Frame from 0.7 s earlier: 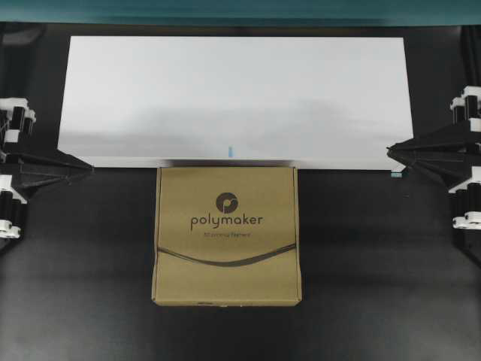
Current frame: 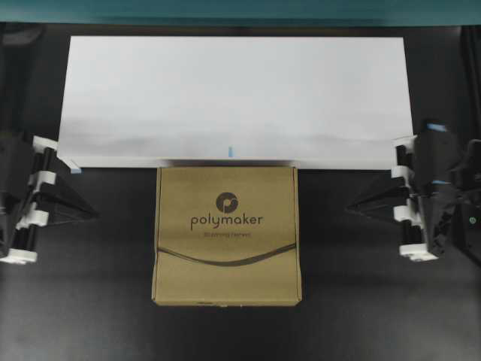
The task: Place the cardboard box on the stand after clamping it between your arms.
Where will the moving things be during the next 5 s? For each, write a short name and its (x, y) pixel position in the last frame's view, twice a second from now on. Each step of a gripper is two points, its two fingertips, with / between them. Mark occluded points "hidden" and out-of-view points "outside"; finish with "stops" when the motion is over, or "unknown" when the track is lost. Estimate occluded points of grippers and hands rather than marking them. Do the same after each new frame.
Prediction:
brown Polymaker cardboard box: (227, 236) (227, 236) (227, 236) (227, 236) (225, 237) (225, 234) (226, 218) (226, 186) (227, 143) (228, 118) (229, 106)
robot's left gripper: (104, 210)/(103, 216) (117, 205)/(111, 242) (138, 212)/(132, 256) (163, 220)/(158, 263) (177, 223)/(172, 265) (176, 219)/(172, 262) (169, 193)/(165, 242) (169, 159)/(167, 206) (171, 113)/(172, 159) (174, 77)/(179, 121) (177, 63)/(181, 106)
robot's right gripper: (347, 215)/(346, 207) (335, 242)/(335, 209) (318, 256)/(318, 210) (293, 264)/(292, 220) (284, 266)/(281, 221) (284, 265)/(282, 219) (296, 255)/(293, 203) (290, 227)/(288, 176) (283, 186)/(282, 137) (285, 144)/(286, 97) (286, 127)/(286, 81)

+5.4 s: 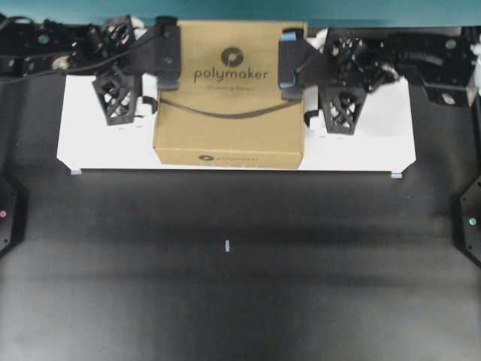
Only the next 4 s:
robot's left gripper: (172, 58)/(174, 102) (148, 54)/(152, 99) (127, 73)/(133, 123) (87, 105)/(89, 162) (70, 141)/(60, 200) (57, 143)/(46, 201) (41, 143)/(30, 197) (42, 138)/(34, 191) (46, 137)/(40, 188)
robot's right gripper: (290, 122)/(290, 76) (306, 106)/(312, 59) (326, 119)/(337, 70) (339, 160)/(348, 108) (391, 186)/(388, 127) (428, 197)/(421, 137) (451, 198)/(442, 138) (456, 197)/(448, 138) (450, 196)/(444, 138)

